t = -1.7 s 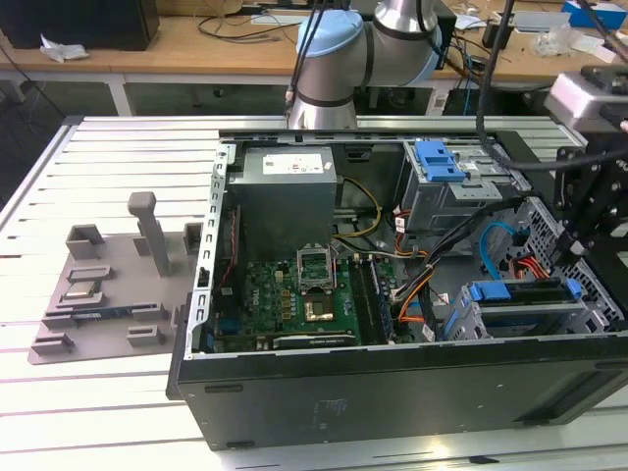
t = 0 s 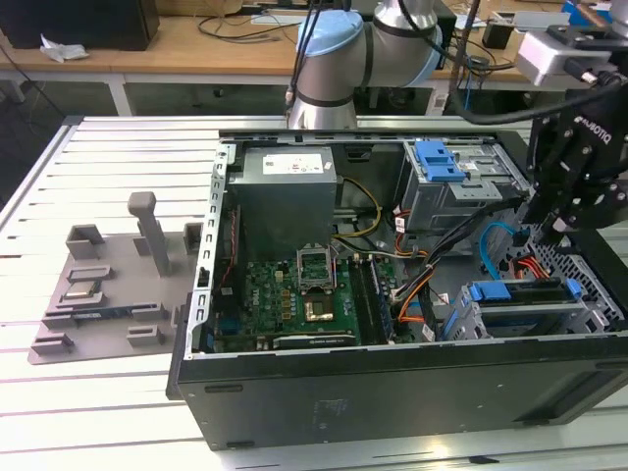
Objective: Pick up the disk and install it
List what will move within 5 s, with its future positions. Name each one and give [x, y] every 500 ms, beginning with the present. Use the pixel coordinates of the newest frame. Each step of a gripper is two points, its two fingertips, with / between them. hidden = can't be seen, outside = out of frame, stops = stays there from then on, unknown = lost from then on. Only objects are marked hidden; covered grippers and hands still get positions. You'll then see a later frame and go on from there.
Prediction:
blue SATA cable: [496, 243] [496, 243] [496, 243] [496, 245] [497, 246] [499, 249] [500, 252] [502, 255] stops
gripper: [532, 227]/[545, 245] [517, 233]/[530, 252] [514, 234]/[526, 253] [518, 241]/[521, 246] [524, 253]/[527, 258] [529, 268]/[532, 272] [527, 274]/[531, 279] [529, 276]/[532, 281] stops

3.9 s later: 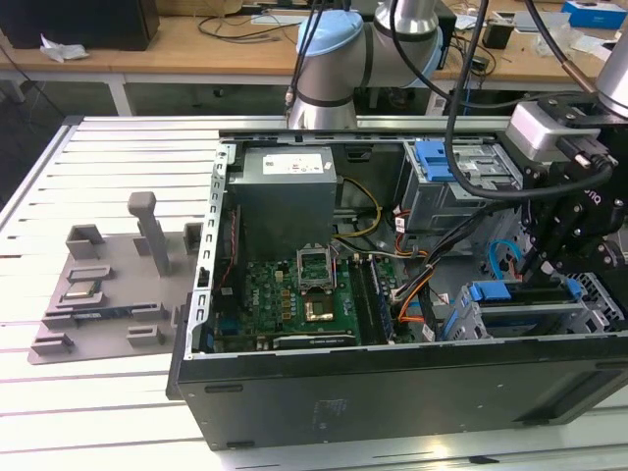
gripper: [528, 278]/[531, 282] [527, 279]/[530, 284] [527, 281]/[530, 285] [527, 281]/[530, 286] [529, 279]/[532, 283] [530, 277]/[533, 282] [528, 279]/[531, 284] [526, 282]/[529, 286] [526, 281]/[529, 287] [528, 272]/[535, 282] [538, 263]/[540, 266]

